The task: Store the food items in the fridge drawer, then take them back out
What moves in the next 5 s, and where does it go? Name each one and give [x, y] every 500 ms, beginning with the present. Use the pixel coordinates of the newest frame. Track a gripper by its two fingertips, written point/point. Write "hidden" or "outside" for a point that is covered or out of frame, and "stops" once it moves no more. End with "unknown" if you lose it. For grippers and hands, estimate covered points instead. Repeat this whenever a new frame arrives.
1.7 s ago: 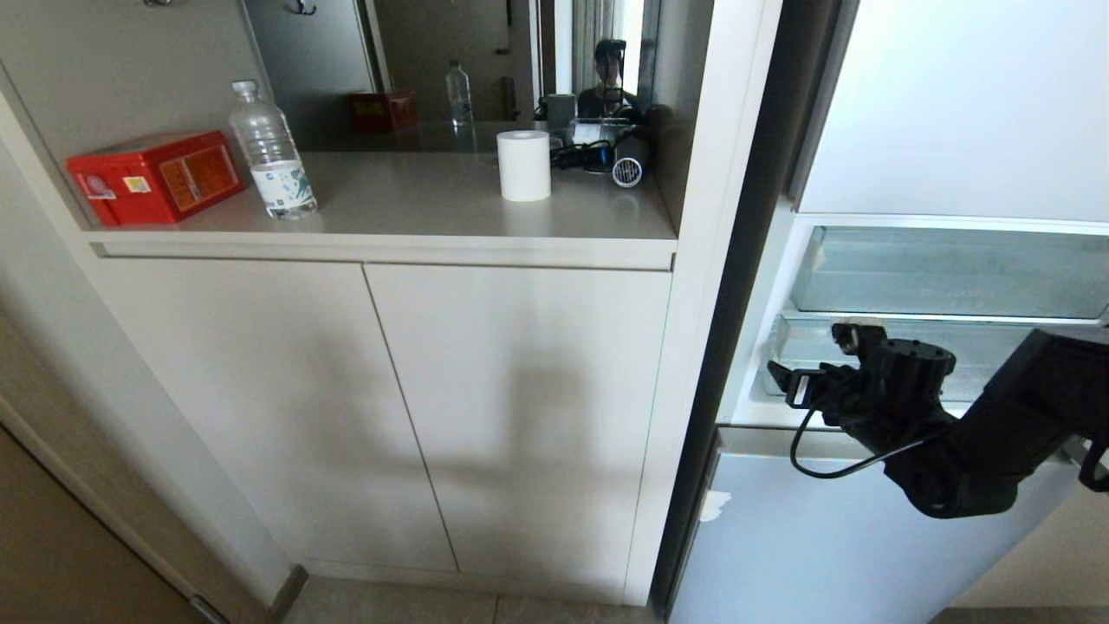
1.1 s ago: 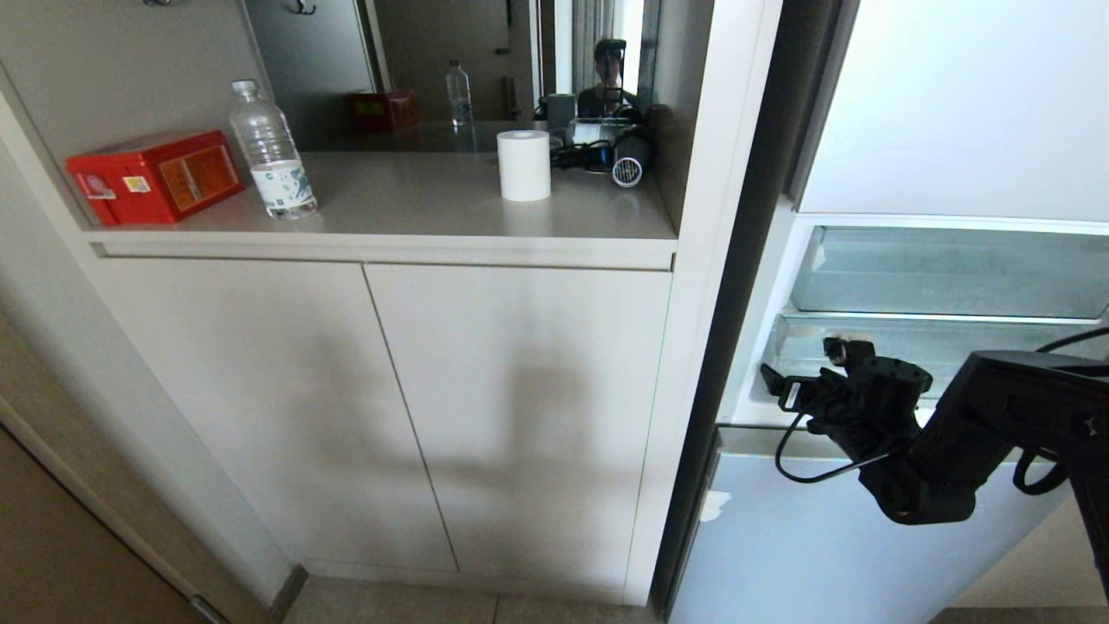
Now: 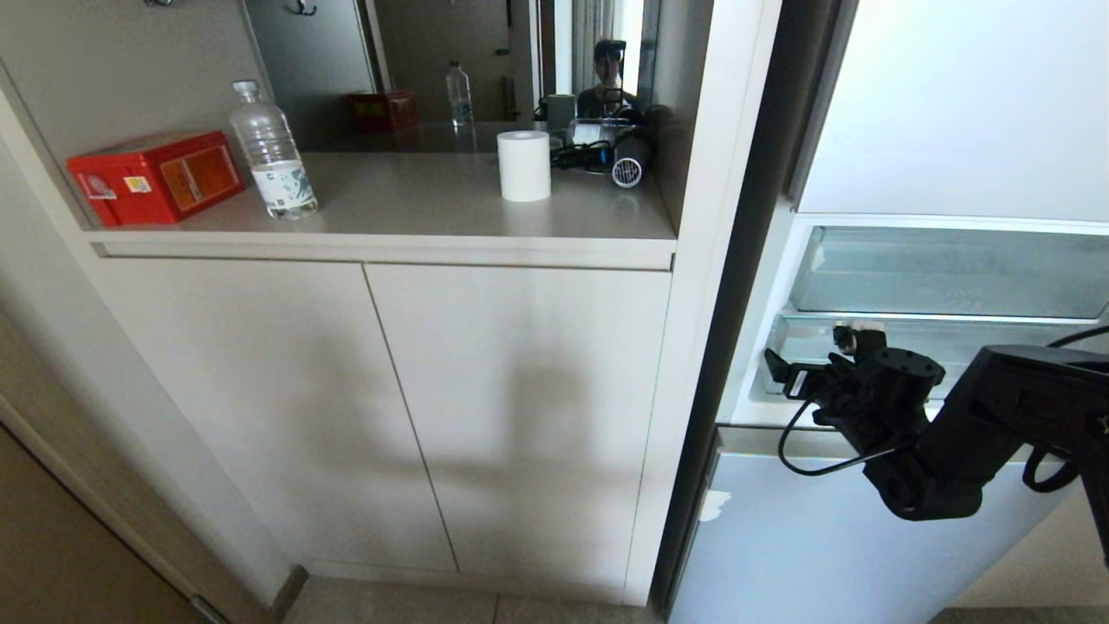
clear plastic fridge drawer: [936, 355] [936, 355] [936, 355] [936, 356] [940, 360] [944, 365] [953, 379] [958, 387] stops
right gripper: [766, 348]/[828, 354] [768, 346]/[818, 349] [771, 344]/[807, 345] [773, 342]/[797, 342] [782, 357]/[801, 357] [791, 371]/[806, 371] [812, 404]/[835, 405] [868, 410]/[925, 417] [914, 380]/[978, 385] [939, 346]/[984, 339] [929, 366]/[969, 353]

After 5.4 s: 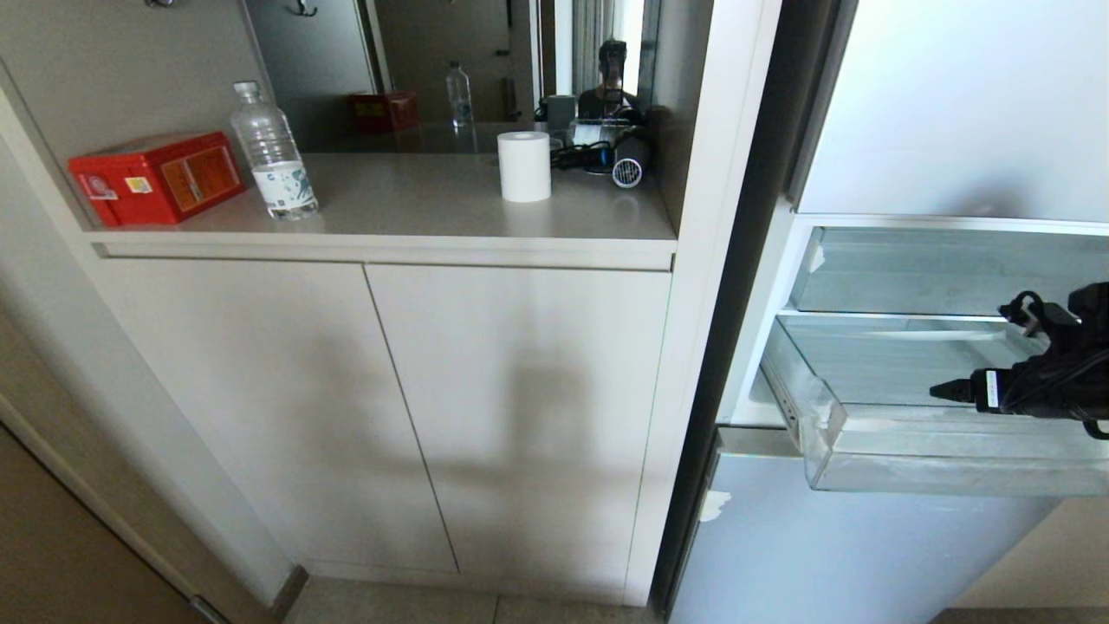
clear plastic fridge drawer: [969, 402] [977, 413] [983, 422] [986, 424] [986, 425] [986, 425] [986, 425] [986, 425] [986, 425] [937, 413] [803, 387]
right gripper: [931, 390]/[974, 373] [979, 408]/[1026, 391] [995, 423]/[1041, 405] [979, 385]/[1033, 372] [1018, 371]/[1084, 355] [1055, 392]/[1106, 379] outside outside outside outside outside

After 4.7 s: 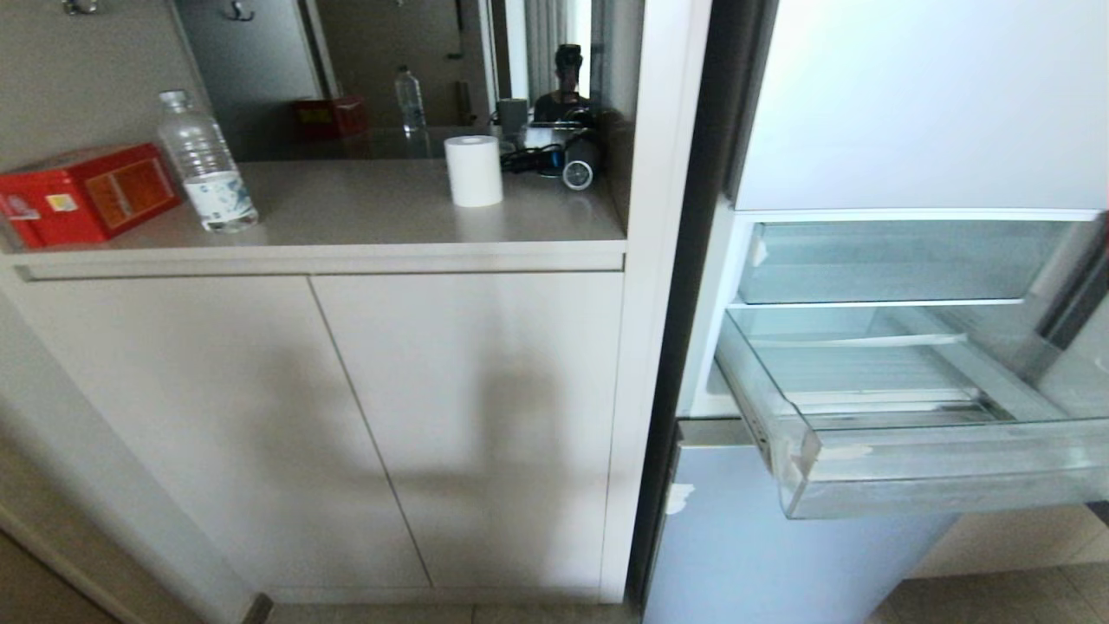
clear plastic fridge drawer: [918, 409] [746, 376] [625, 359] [586, 361] stops

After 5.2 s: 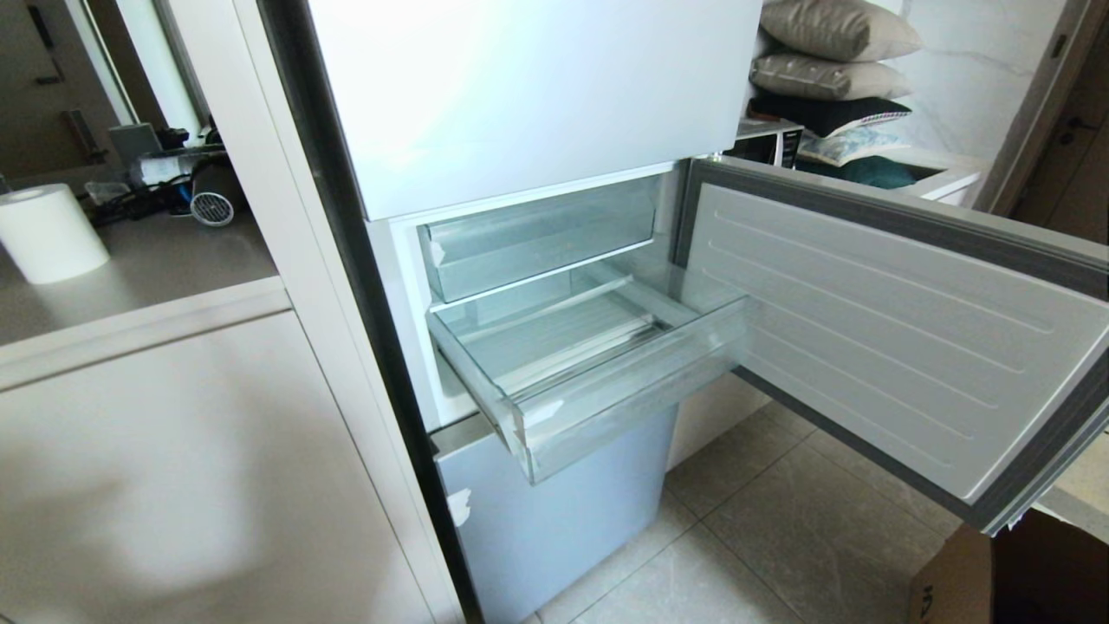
clear plastic fridge drawer: [586, 361] [586, 361] [586, 361] [586, 361] [586, 361] [586, 361] [586, 361] [586, 361] [583, 361] [642, 364] [790, 384]

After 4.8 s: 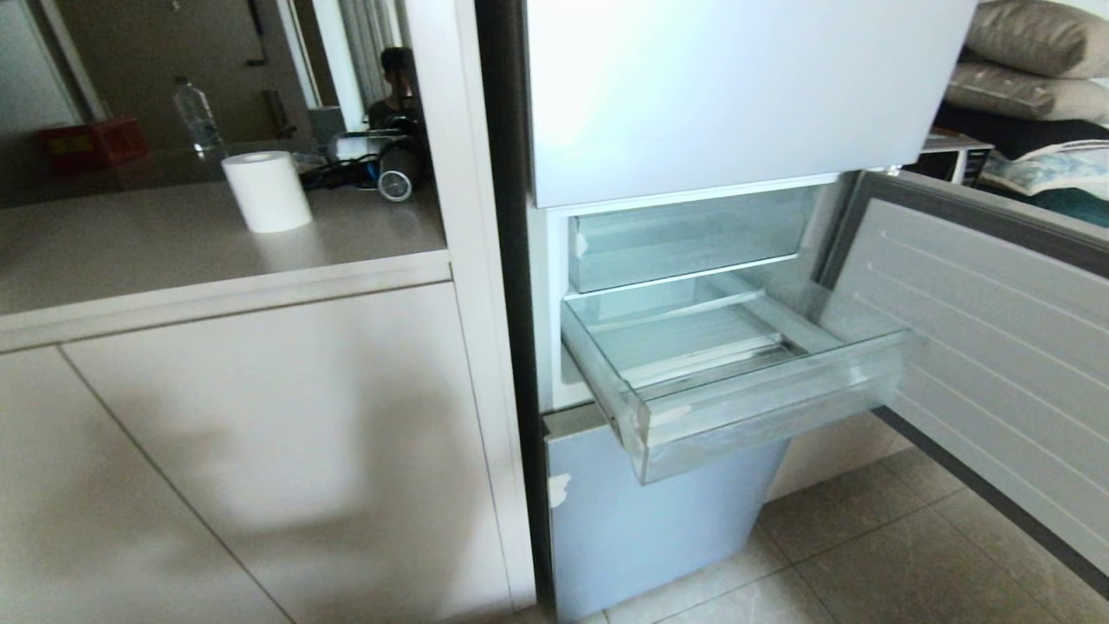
clear plastic fridge drawer: [721, 369] [895, 405] [950, 418] stops
small orange pumpkin: hidden hidden hidden [1078, 533] [995, 399] [934, 380] [898, 376] [886, 385] [889, 390] [889, 403] [886, 419]
right gripper: outside outside outside outside [953, 388]/[995, 374] [897, 368]/[936, 358] [867, 366]/[903, 355] [855, 376]/[891, 364] [856, 380]/[895, 367] [885, 366]/[924, 352] [922, 344]/[960, 330]

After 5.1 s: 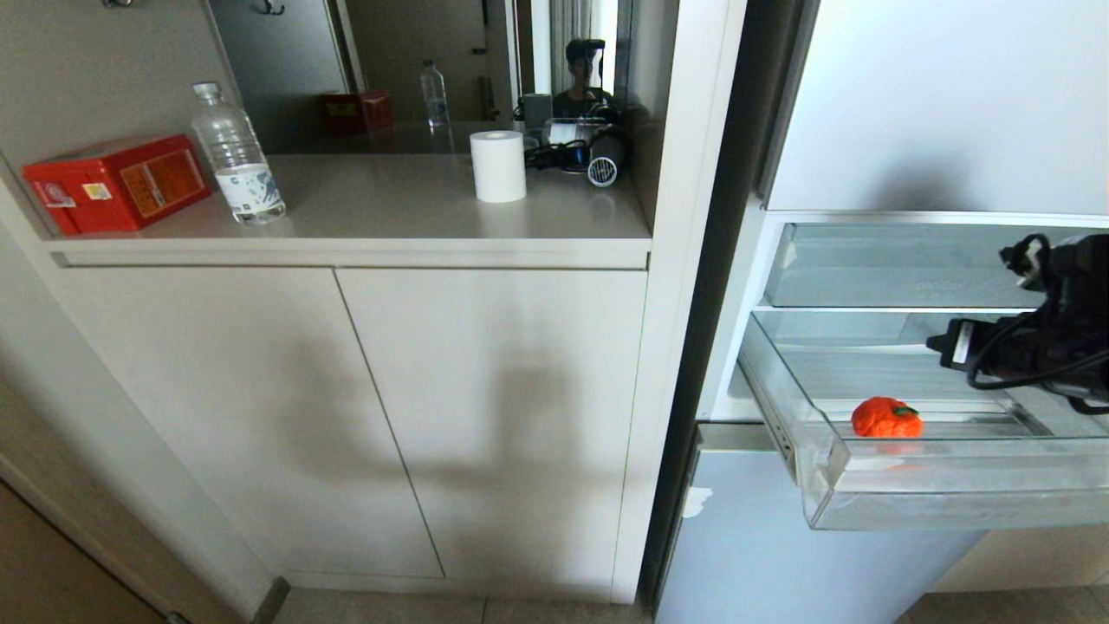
clear plastic fridge drawer: [950, 418] [950, 418] [950, 418] [950, 418] [938, 414] [843, 390] [678, 363] [549, 362] [496, 364] stops
small orange pumpkin: [885, 421] [885, 421] [885, 421] [885, 421] [875, 418] [794, 395] [651, 370] [535, 370] [485, 374] stops

